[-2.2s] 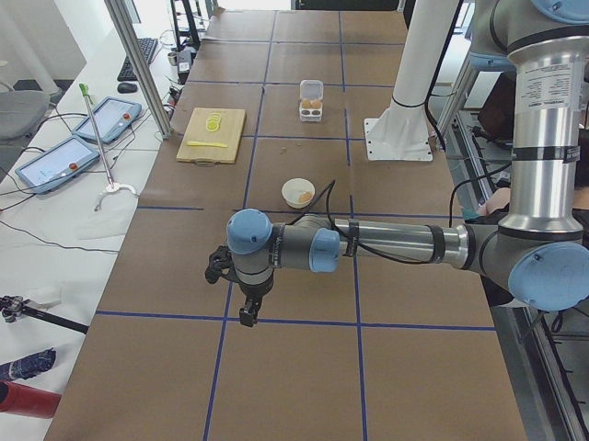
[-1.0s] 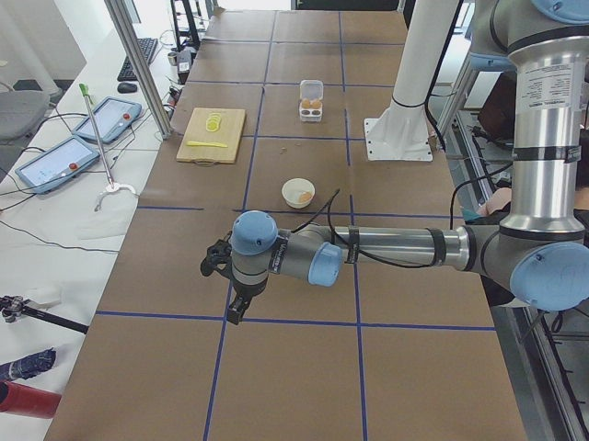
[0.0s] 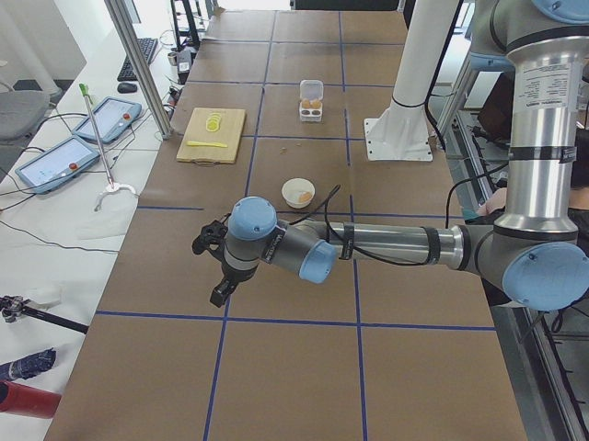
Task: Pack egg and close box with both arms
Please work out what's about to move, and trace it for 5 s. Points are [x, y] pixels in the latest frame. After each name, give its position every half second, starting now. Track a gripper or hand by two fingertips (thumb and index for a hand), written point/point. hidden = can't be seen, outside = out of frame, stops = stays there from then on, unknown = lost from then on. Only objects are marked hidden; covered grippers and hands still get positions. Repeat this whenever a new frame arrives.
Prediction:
robot's left gripper: [222, 301]/[244, 275] [203, 278]/[230, 258] [205, 260]/[231, 241] [225, 228]/[245, 206] [249, 198]/[262, 176] [273, 190]/[281, 169] [286, 192]/[295, 172] [292, 195]/[303, 177] [289, 194]/[303, 178] [286, 197]/[298, 183] [287, 198]/[298, 184]

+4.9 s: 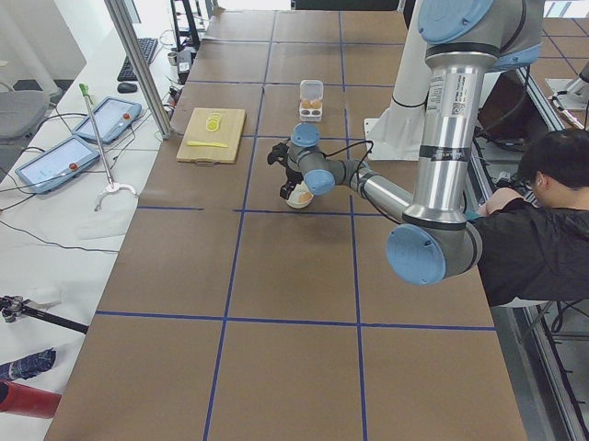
robot's left gripper: [286, 198]/[298, 184] [288, 198]/[300, 184] [289, 199]/[300, 185] [290, 199]/[302, 185] [294, 199]/[306, 186] [295, 203]/[307, 190] [296, 206]/[308, 192] [298, 205]/[308, 194] [298, 202]/[307, 192] [293, 191]/[302, 181] [283, 169]/[291, 157]

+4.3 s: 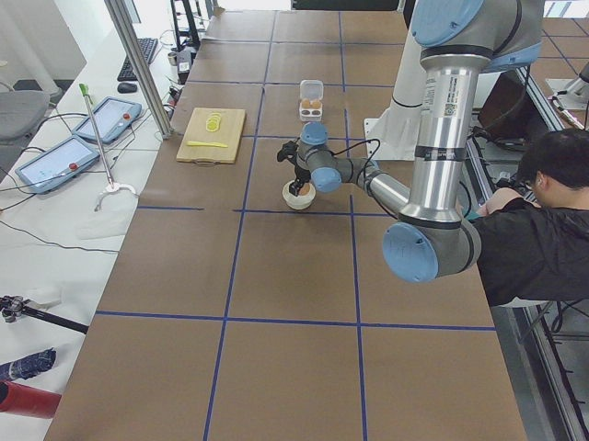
robot's left gripper: [296, 195]/[305, 185] [285, 178]/[294, 167] [284, 143]/[288, 129] [303, 115]/[303, 100] [314, 106]/[314, 91] [318, 105]/[317, 91] [316, 106]/[316, 92] [314, 109]/[313, 95] stops

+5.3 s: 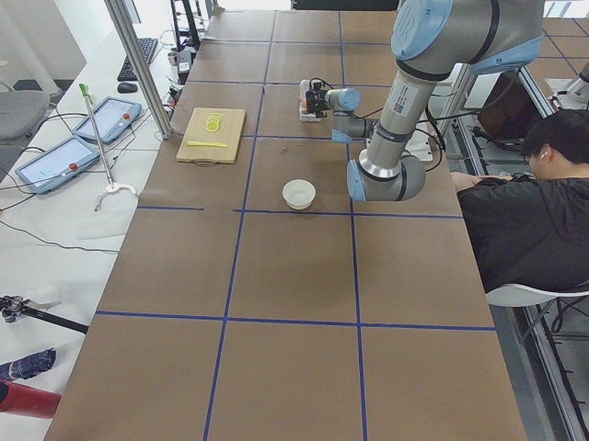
robot's left gripper: [313, 109]/[312, 90] [311, 103]/[310, 82] [308, 104]/[308, 83] [301, 116]/[305, 95] [268, 130]/[278, 112] [230, 166]/[247, 153] [220, 241]/[234, 218] [241, 302]/[253, 272] [251, 317]/[257, 283] [246, 314]/[253, 279] [242, 310]/[250, 276]
robot's right gripper: [295, 8]/[292, 1] [295, 8]/[292, 1] [294, 8]/[292, 1] [295, 8]/[292, 0] [295, 8]/[293, 1] [295, 9]/[293, 1] [295, 9]/[293, 2] [293, 9]/[291, 3] [293, 32]/[292, 26] [298, 69]/[299, 61] [306, 92]/[306, 85]

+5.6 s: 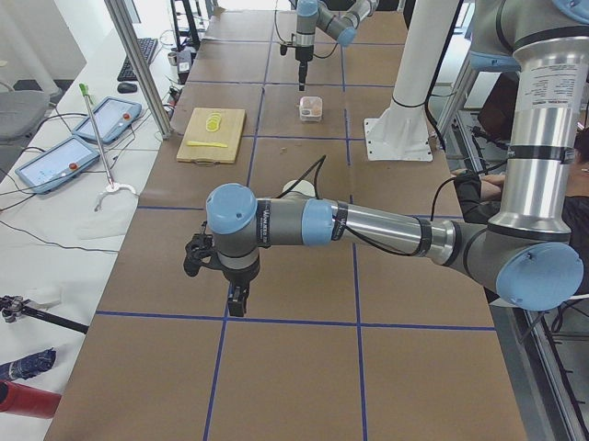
hand on the left: [498, 191]/[501, 186] [488, 192]/[485, 187] [478, 194]/[470, 187] [472, 195]/[459, 188] [473, 195]/[459, 188] [473, 195]/[459, 188] [473, 195]/[459, 188] [473, 195]/[459, 188] [474, 195]/[460, 188] [474, 195]/[460, 188] [475, 196]/[470, 196]
robot's left gripper: [242, 310]/[250, 276] [243, 312]/[251, 278] [242, 316]/[251, 282] [243, 321]/[252, 286] [244, 323]/[253, 289] [245, 324]/[254, 289] [249, 325]/[258, 291] [252, 327]/[261, 294] stops
robot's right gripper: [301, 90]/[302, 82] [290, 74]/[290, 64] [285, 34]/[282, 24] [295, 8]/outside [304, 3]/outside stops

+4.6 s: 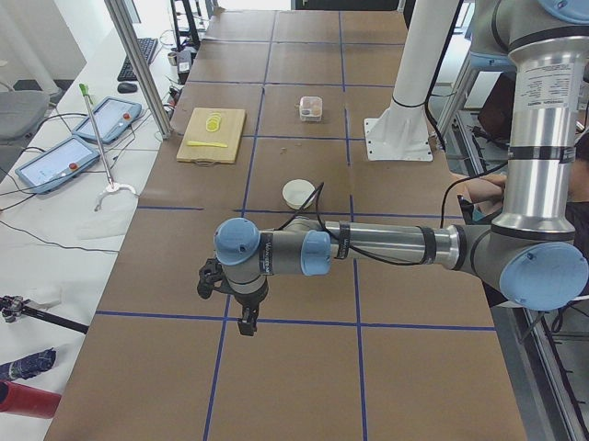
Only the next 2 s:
hand on the left: [474, 195]/[460, 188] [476, 196]/[474, 198] [479, 196]/[486, 202] [485, 193]/[495, 195] [489, 192]/[501, 192]

